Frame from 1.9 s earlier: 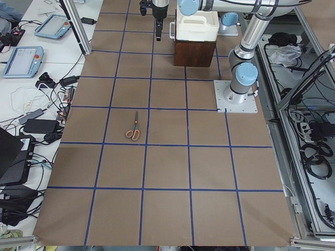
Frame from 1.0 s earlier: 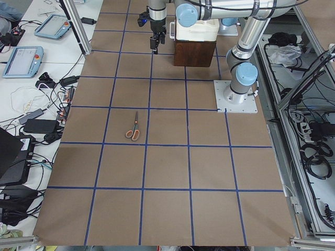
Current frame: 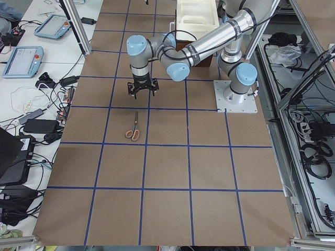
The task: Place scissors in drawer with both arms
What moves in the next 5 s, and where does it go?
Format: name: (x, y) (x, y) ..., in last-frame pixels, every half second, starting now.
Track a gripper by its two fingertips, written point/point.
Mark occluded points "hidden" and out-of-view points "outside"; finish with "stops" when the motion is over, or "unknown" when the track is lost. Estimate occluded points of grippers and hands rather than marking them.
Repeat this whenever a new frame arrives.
orange-handled scissors: (134, 129) (134, 129) (134, 129) (134, 129) (134, 129) (134, 129) (135, 129) (135, 130) (134, 129) (133, 126) (133, 111)
robot's left gripper: (137, 98)/(153, 95) (131, 113)/(146, 114) (128, 121)/(143, 123) (129, 124)/(143, 127) (130, 125)/(144, 128) (130, 126)/(143, 128) (132, 127)/(142, 128) (134, 127)/(140, 128) (134, 127)/(140, 128) (133, 123)/(139, 124) (135, 109)/(141, 110)
robot's right gripper: (148, 5)/(158, 0) (150, 20)/(162, 16) (153, 29)/(165, 26) (156, 34)/(167, 30) (157, 34)/(169, 30) (159, 34)/(170, 30) (161, 35)/(172, 30) (161, 36)/(172, 32) (162, 38)/(172, 33) stops

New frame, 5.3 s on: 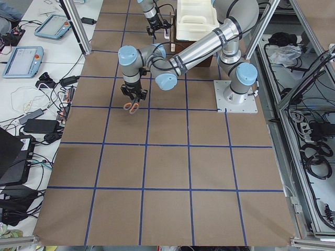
orange-handled scissors: (133, 103) (137, 80) (141, 63) (144, 58) (145, 58) (146, 57) (147, 55) (147, 55) (147, 54) (147, 53) (150, 48)
wooden drawer with white handle: (183, 35) (179, 35) (174, 35) (170, 35) (167, 35) (164, 35) (161, 35) stops
robot's left gripper: (134, 100)/(139, 102) (136, 78)/(142, 80) (142, 60)/(148, 61) (143, 58)/(149, 59) (145, 56)/(151, 58) (146, 56)/(152, 57) (146, 54)/(152, 55) (146, 54)/(152, 55) (146, 54)/(152, 55) (146, 54)/(152, 55) (148, 49)/(154, 49)
robot's right gripper: (157, 39)/(168, 35) (152, 38)/(163, 34) (148, 37)/(160, 33) (145, 37)/(156, 33) (142, 36)/(153, 32) (140, 35)/(151, 31) (137, 35)/(148, 31) (136, 35)/(147, 31) (135, 35)/(146, 31) (133, 28)/(145, 25) (133, 14)/(143, 9)

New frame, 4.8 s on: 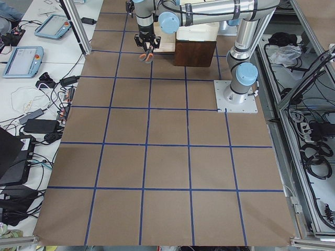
orange-handled scissors: (148, 53) (154, 38) (156, 35) (158, 33) (160, 31) (161, 33) (162, 35) (163, 36) stops
robot's left gripper: (147, 52)/(153, 53) (153, 38)/(158, 38) (156, 33)/(161, 33) (156, 31)/(161, 31) (158, 30)/(163, 30) (160, 32)/(165, 32) (161, 34)/(166, 34) (162, 36)/(167, 35) (158, 34)/(167, 33) (153, 26)/(162, 25) (145, 28)/(156, 25)
robot's right gripper: (133, 19)/(144, 15) (135, 2)/outside outside outside outside outside outside stops

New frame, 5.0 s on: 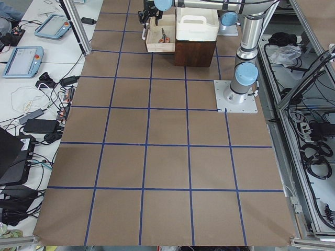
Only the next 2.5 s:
robot's left gripper: (145, 28)/(156, 25) (148, 30)/(156, 22) (161, 36)/(163, 26) stops

